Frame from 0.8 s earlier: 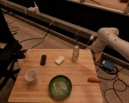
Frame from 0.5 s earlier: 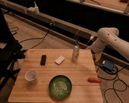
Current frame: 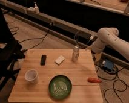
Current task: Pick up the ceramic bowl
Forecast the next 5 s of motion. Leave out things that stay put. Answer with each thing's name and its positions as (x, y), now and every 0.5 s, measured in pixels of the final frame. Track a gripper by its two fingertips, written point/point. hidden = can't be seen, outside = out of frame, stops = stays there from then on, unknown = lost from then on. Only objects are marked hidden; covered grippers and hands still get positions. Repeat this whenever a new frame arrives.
robot's right gripper: (96, 62)/(87, 51) (96, 62)/(87, 51) (96, 62)/(87, 51) (95, 62)/(86, 51) (93, 69)/(82, 59) (92, 79)/(78, 71) (92, 81)/(78, 74) (87, 84)/(72, 79) (79, 88)/(64, 83) (78, 92)/(64, 87) (76, 93)/(63, 89)

